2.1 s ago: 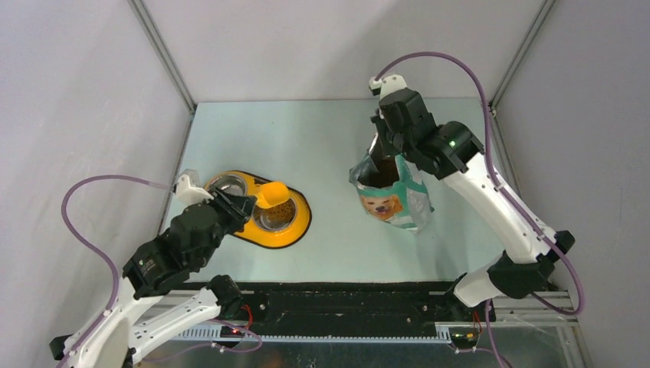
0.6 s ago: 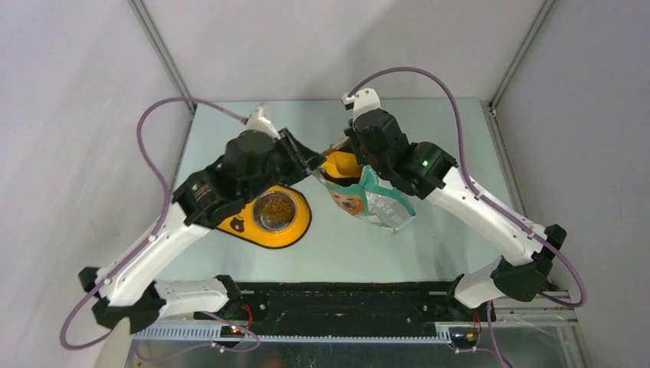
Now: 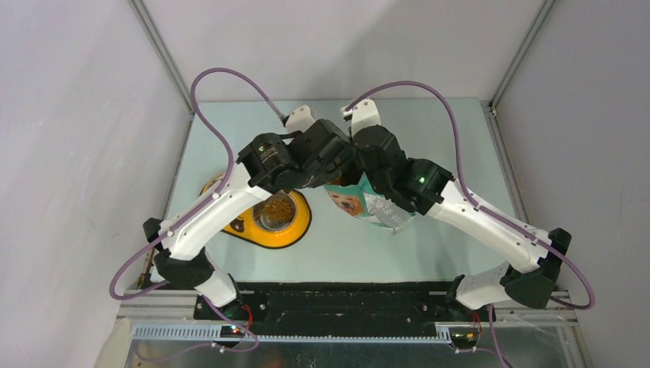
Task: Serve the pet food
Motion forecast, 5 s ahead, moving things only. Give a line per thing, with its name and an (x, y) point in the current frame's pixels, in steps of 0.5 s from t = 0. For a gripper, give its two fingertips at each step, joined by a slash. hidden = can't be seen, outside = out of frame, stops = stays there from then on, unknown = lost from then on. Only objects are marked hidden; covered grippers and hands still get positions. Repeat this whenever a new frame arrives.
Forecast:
orange plastic scoop: (344, 176) hidden hidden hidden (339, 179) (340, 177) (336, 172) (329, 172) (327, 172) (328, 172) (308, 169)
robot's left gripper: (325, 173)/(333, 170) (331, 182)/(338, 179) (341, 175)/(346, 173) (330, 175)/(333, 173) (314, 180)/(317, 177) (319, 176)/(322, 173) (313, 170)/(316, 167) (296, 178)/(296, 175) (295, 180)/(294, 177) (297, 182)/(295, 179) (278, 183)/(275, 180)
robot's right gripper: (364, 139)/(364, 139) (362, 140)/(362, 140) (362, 147)/(362, 147) (376, 143)/(376, 143) (373, 147)/(373, 147) (368, 144)/(368, 144) (373, 142)/(373, 142) (375, 142)/(375, 142) (379, 141)/(379, 141) (383, 141)/(383, 141) (391, 143)/(391, 143)

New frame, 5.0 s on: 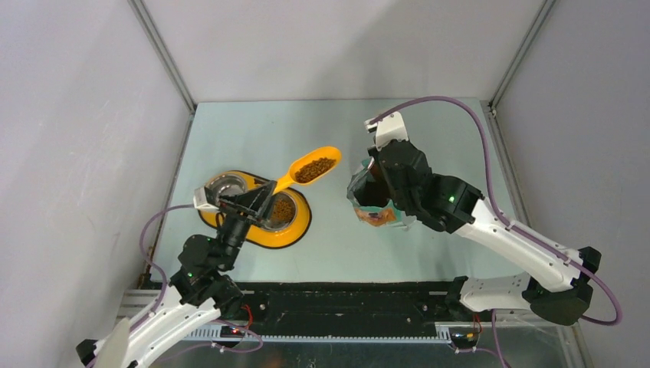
orange plastic scoop: (309, 169) (278, 188) (263, 212) (257, 218) (252, 220) (248, 219) (245, 217) (250, 212) (278, 183) (308, 152) (331, 142)
teal pet food bag: (382, 193) (382, 192) (381, 191) (382, 190) (382, 190) (382, 190) (382, 190) (379, 186) (376, 183) stops
robot's left gripper: (278, 183)/(276, 180) (252, 202)/(251, 198) (238, 222)/(239, 217) (237, 226)/(239, 221) (230, 224)/(232, 219) (226, 224)/(229, 219) (228, 218)/(232, 213) (236, 210)/(241, 206) (254, 192)/(258, 189) (276, 152)/(278, 151) (301, 137)/(304, 135)
robot's right gripper: (391, 143)/(391, 143) (393, 141)/(393, 141) (395, 140)/(395, 140) (396, 138)/(396, 138) (396, 138)/(396, 138) (396, 137)/(396, 137) (396, 137)/(396, 137) (380, 138)/(380, 138) (374, 131)/(374, 131) (379, 123)/(379, 123) (375, 119)/(375, 119)

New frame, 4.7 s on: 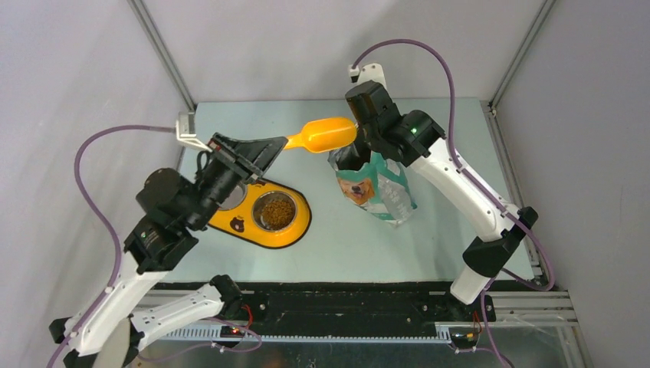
orange plastic scoop: (323, 136) (338, 147) (345, 156) (348, 166) hidden hidden hidden hidden (351, 173) stops
teal pet food bag: (373, 178) (375, 179) (375, 181) (374, 184) (374, 184) (379, 183) (381, 182) (380, 183) (378, 186) stops
robot's left gripper: (286, 139)/(288, 137) (299, 140)/(303, 137) (317, 140)/(323, 137) (336, 164)/(343, 161) (333, 161)/(340, 159) (357, 163)/(364, 162) (364, 164)/(370, 163) (350, 168)/(354, 167) (334, 168)/(338, 166) (331, 163)/(335, 161) (323, 170)/(325, 167)
robot's right gripper: (375, 120)/(375, 120) (380, 122)/(380, 122) (381, 123)/(381, 123) (378, 125)/(378, 125) (379, 126)/(379, 126) (386, 131)/(386, 131) (390, 137)/(390, 137) (398, 138)/(398, 138) (393, 143)/(393, 143) stops

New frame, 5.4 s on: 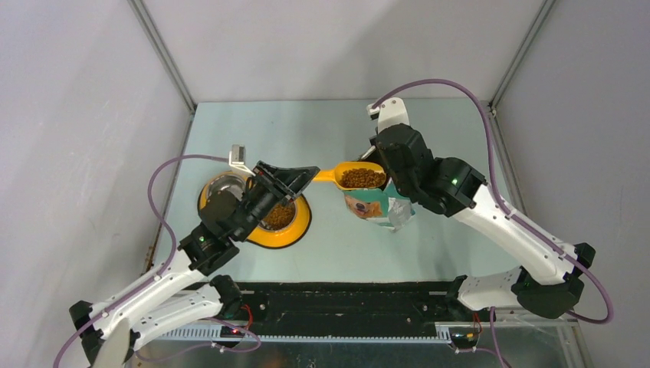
orange plastic scoop: (351, 176) (349, 177) (332, 172) (296, 158) (239, 171) (209, 193) (207, 206) (207, 199) (209, 196) hidden hidden
robot's left gripper: (316, 169)/(317, 167) (314, 171)/(314, 169) (293, 174)/(291, 172) (263, 169)/(261, 166) (212, 188)/(210, 184) (187, 212)/(186, 207) (187, 220)/(190, 214) (191, 212)/(192, 206) (194, 207)/(195, 200) (195, 205)/(198, 198) (202, 198)/(205, 192)
robot's right gripper: (392, 141)/(392, 141) (392, 143)/(392, 143) (394, 142)/(394, 142) (402, 147)/(402, 147) (402, 146)/(402, 146) (403, 144)/(403, 144) (405, 143)/(405, 143) stops

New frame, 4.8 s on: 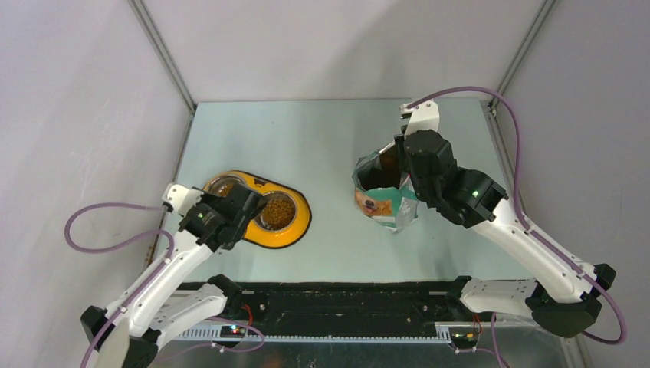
orange plastic scoop: hidden hidden (305, 160) (326, 149) (343, 154) hidden hidden hidden hidden hidden hidden
teal pet food bag: (386, 188) (384, 187) (382, 184) (381, 182) (380, 182) (379, 180) (377, 177) (376, 175) (376, 176) (380, 179) (384, 181)
robot's left gripper: (201, 201)/(204, 195) (210, 187)/(213, 182) (273, 159)/(275, 156) (279, 147)/(279, 145) (311, 146)/(315, 143) (351, 147)/(358, 145) (353, 145)/(361, 144) (347, 121)/(354, 119) (349, 130)/(357, 130) (361, 149)/(368, 150) (369, 152)/(375, 152)
robot's right gripper: (410, 140)/(410, 140) (406, 141)/(406, 141) (397, 140)/(397, 140) (389, 127)/(389, 127) (386, 126)/(386, 126) (396, 126)/(396, 126) (407, 127)/(407, 127) (402, 124)/(402, 124) (402, 123)/(402, 123) (408, 126)/(408, 126) (404, 131)/(404, 131)

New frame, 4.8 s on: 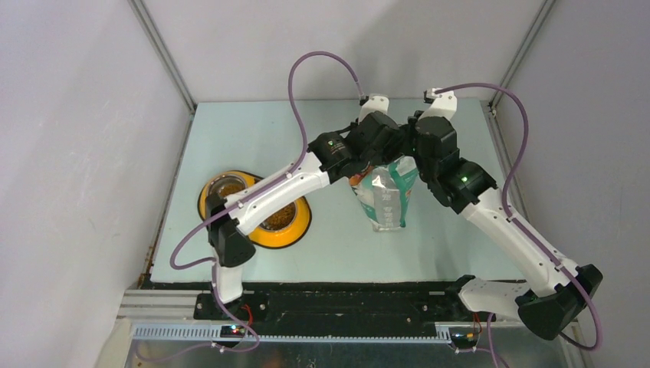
orange plastic scoop: hidden hidden hidden hidden (367, 165) (369, 168) (372, 165) (375, 156) (382, 147) (377, 152) (373, 158)
robot's left gripper: (369, 151)/(376, 152) (370, 154)/(376, 154) (364, 153)/(368, 151) (352, 153)/(356, 151) (344, 155)/(348, 152) (344, 158)/(348, 155) (342, 153)/(346, 150) (347, 146)/(351, 142) (362, 136)/(366, 132) (353, 143)/(357, 139) (350, 147)/(354, 143)
robot's right gripper: (409, 129)/(409, 129) (397, 138)/(397, 138) (409, 137)/(409, 137) (410, 137)/(410, 137) (408, 139)/(408, 139) (410, 143)/(410, 143) (412, 140)/(418, 139) (394, 142)/(422, 126) (393, 145)/(419, 128) (371, 166)/(386, 136) (359, 163)/(362, 142)

